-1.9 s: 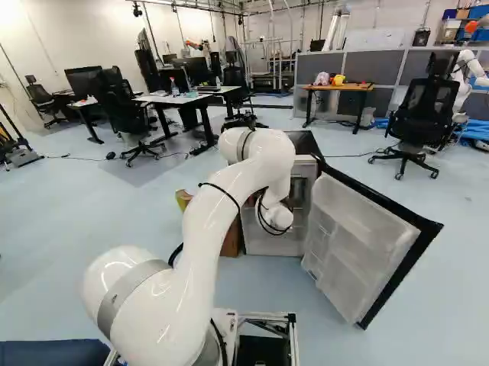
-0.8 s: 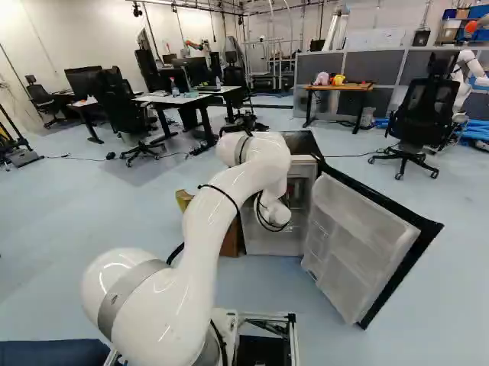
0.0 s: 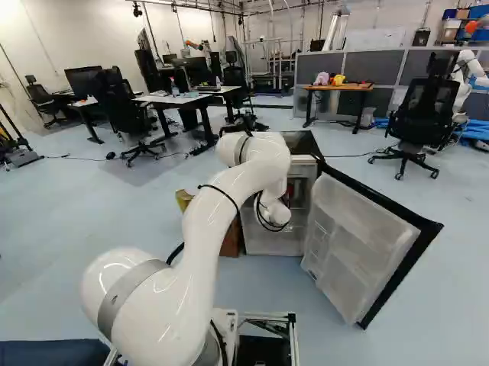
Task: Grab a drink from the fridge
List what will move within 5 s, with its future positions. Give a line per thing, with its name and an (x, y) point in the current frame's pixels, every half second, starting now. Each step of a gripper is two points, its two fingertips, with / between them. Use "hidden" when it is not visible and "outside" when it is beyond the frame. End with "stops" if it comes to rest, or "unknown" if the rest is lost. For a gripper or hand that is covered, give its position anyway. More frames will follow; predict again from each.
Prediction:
red soda can: (280, 194) (282, 193) (283, 192) (285, 192) (286, 191) (286, 189) (285, 188) (284, 186) (283, 184) (281, 179) (279, 173)
black gripper with orange fingertips: (275, 193)/(286, 193) (277, 193)/(287, 193) (278, 192)/(289, 192) (279, 192)/(290, 192) (280, 191)/(291, 191) (279, 189)/(292, 189) (278, 188)/(291, 188) (277, 186)/(291, 186) (276, 184)/(290, 184) (275, 179)/(288, 179) (272, 172)/(286, 172)

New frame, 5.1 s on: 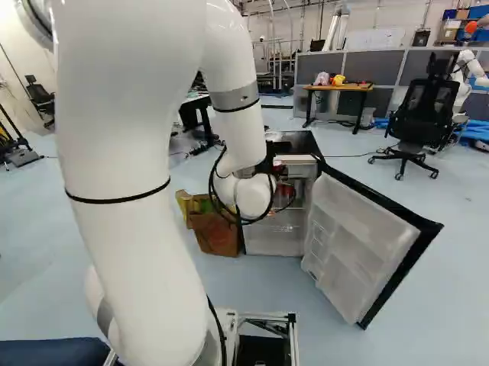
red soda can: (278, 172) (274, 167) (269, 157) (265, 146) (264, 139) (265, 136) (267, 136) stops
black gripper with orange fingertips: (271, 171)/(285, 171) (267, 165)/(282, 165) (262, 156)/(277, 156) (258, 145)/(273, 145) (257, 138)/(271, 138) (258, 135)/(272, 135) (260, 134)/(273, 134) (262, 134)/(274, 134) (263, 135)/(275, 135) (262, 135)/(275, 135) (259, 135)/(280, 135)

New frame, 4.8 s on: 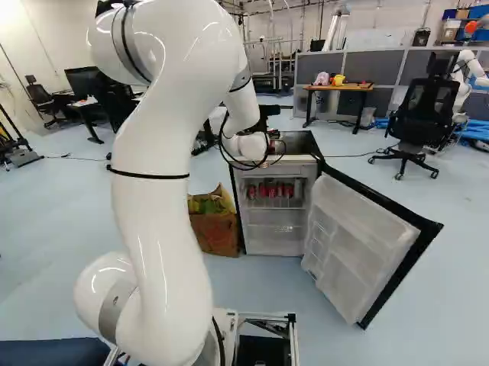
black gripper with orange fingertips: (262, 135)/(276, 135) (254, 135)/(285, 134) (251, 137)/(286, 136) (254, 141)/(290, 140) (264, 145)/(302, 145) (274, 149)/(315, 150) (286, 153)/(329, 157) (299, 156)/(342, 165) (311, 159)/(355, 170) (324, 158)/(368, 171) (335, 159)/(377, 176)

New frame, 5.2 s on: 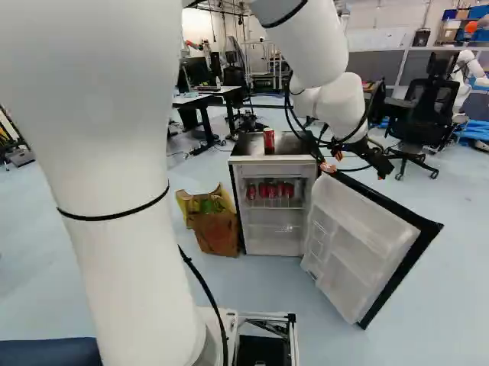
black mini fridge door with white lining: (363, 243) (363, 243) (363, 243) (363, 243) (363, 243) (363, 243) (363, 243) (362, 244) (361, 245) (354, 246) (340, 248)
black gripper with orange fingertips: (338, 160)/(380, 179) (347, 164)/(388, 183) (355, 167)/(396, 187) (360, 169)/(400, 190) (360, 170)/(398, 191) (361, 174)/(398, 194) (362, 178)/(398, 198) (360, 181)/(397, 203) (358, 186)/(396, 209) (353, 190)/(392, 216) (346, 196)/(383, 223)

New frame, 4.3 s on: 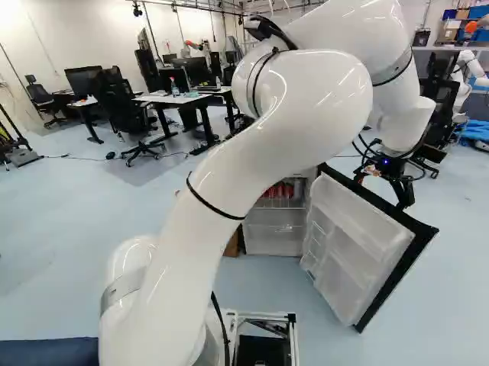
black mini fridge door with white lining: (360, 246) (346, 247) (331, 249) (317, 250) (300, 249) (292, 244) (284, 240) (279, 235) (277, 229) (276, 223) (275, 218)
black gripper with orange fingertips: (356, 188)/(396, 213) (349, 194)/(387, 220) (341, 199)/(378, 227) (333, 203)/(368, 232) (319, 206)/(353, 235) (304, 207)/(338, 233) (289, 208)/(322, 232) (276, 206)/(309, 227) (264, 203)/(298, 220) (255, 197)/(288, 210) (248, 191)/(281, 199)

